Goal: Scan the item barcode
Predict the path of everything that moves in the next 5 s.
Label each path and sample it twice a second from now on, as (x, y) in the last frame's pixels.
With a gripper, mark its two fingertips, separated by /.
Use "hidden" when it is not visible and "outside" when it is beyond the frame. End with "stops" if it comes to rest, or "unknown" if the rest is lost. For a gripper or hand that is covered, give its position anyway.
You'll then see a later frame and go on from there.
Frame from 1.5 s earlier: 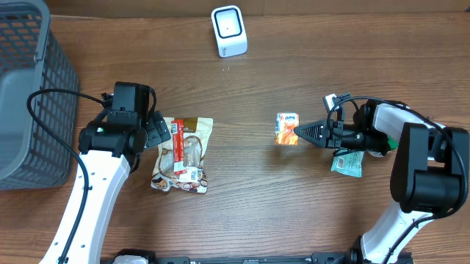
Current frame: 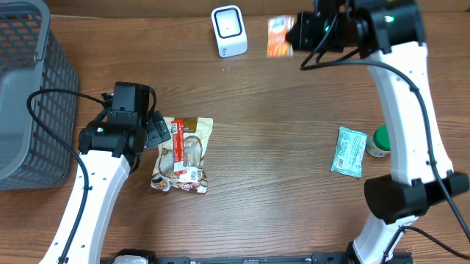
small orange tissue pack: (280, 37) hidden hidden hidden hidden hidden hidden (308, 96) (321, 118) (342, 134) (352, 143)
robot's right gripper: (290, 39)/(290, 39) (280, 10)/(280, 10) (242, 25)/(242, 25) (237, 22)/(237, 22) (238, 26)/(238, 26) (239, 26)/(239, 26) (266, 39)/(266, 39) (311, 88)/(311, 88) (321, 113)/(321, 113) (351, 129)/(351, 129) (362, 139)/(362, 139)

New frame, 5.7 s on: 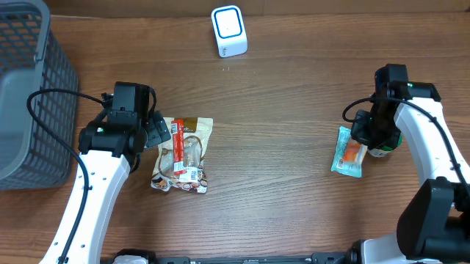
red stick packet: (178, 147) (178, 147) (178, 147) (178, 147) (178, 147) (178, 147) (178, 148) (177, 149) (178, 148) (187, 145) (224, 136)
robot's right gripper: (361, 142)/(363, 143) (354, 140)/(362, 143) (301, 123)/(309, 126) (215, 122)/(223, 121) (175, 144)/(193, 139) (172, 156)/(187, 151) (174, 159)/(184, 155) (176, 159)/(184, 156) (184, 158)/(185, 158) (184, 150)/(184, 150) (229, 144)/(229, 144)

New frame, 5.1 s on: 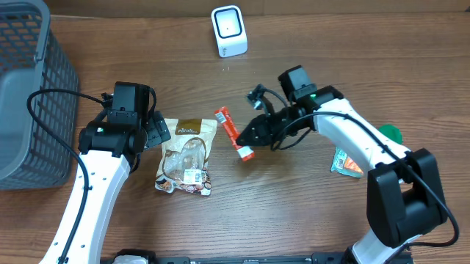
red stick packet: (234, 133) (245, 141) (247, 142) (250, 142) (258, 130) (267, 90) hidden hidden (244, 28) (248, 35) (247, 38)
robot's right gripper: (238, 143)/(238, 143) (252, 151)/(252, 151) (254, 152)/(254, 152) (257, 151)/(257, 151) (260, 139)/(260, 139) (272, 104)/(272, 104) (278, 51)/(278, 51) (261, 37)/(261, 37) (255, 38)/(255, 38) (260, 37)/(260, 37) (252, 33)/(252, 33)

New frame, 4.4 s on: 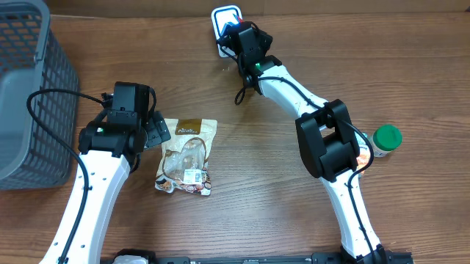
red stick packet: (248, 34) (247, 37) (246, 40) (242, 35) (273, 50) (312, 93) (325, 135) (334, 150) (340, 151) stops
robot's right gripper: (259, 38)/(259, 38) (257, 31)/(257, 31) (252, 46)/(252, 46) (252, 48)/(252, 48) (267, 44)/(267, 44) (322, 100)/(322, 100) (321, 146)/(321, 146) (340, 163)/(340, 163) (337, 156)/(343, 156) (334, 148)/(342, 148) (332, 146)/(341, 146)

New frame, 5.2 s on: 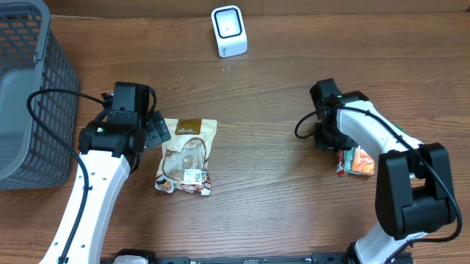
robot's left gripper: (119, 143)/(156, 129) (119, 144)/(156, 129) (119, 143)/(156, 129) (119, 144)/(156, 129) (119, 144)/(156, 129) (119, 144)/(156, 129) (119, 144)/(156, 129) (119, 143)/(156, 129) (119, 143)/(156, 129) (121, 136)/(158, 121) (153, 138)/(153, 138)
robot's right gripper: (333, 147)/(342, 146) (338, 149)/(339, 149) (328, 145)/(338, 145) (302, 120)/(319, 122) (230, 122)/(246, 122) (192, 143)/(211, 137) (192, 141)/(216, 134) (191, 141)/(217, 133) stops

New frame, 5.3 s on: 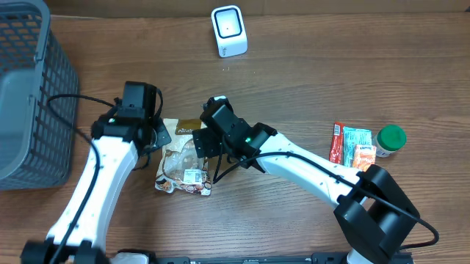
beige and brown snack pouch: (186, 157) (186, 157) (187, 157) (187, 157) (192, 159) (205, 162) (208, 163) (208, 163) (214, 167) stops
robot's left gripper: (152, 141)/(152, 141) (162, 145)/(162, 145) (162, 145)/(164, 145) (158, 138)/(159, 138) (165, 141)/(165, 141) (197, 141)/(197, 141) (206, 126)/(206, 126) (200, 139)/(200, 139) (220, 147)/(220, 147) (199, 153)/(200, 153) (180, 179)/(192, 177)
robot's right gripper: (197, 141)/(226, 133) (225, 127)/(254, 127) (225, 127)/(254, 127) (224, 127)/(254, 127) (224, 127)/(254, 127) (224, 127)/(255, 127) (241, 120)/(271, 125) (241, 121)/(272, 126) (243, 122)/(273, 127) (240, 136)/(271, 137) (233, 143)/(263, 141)

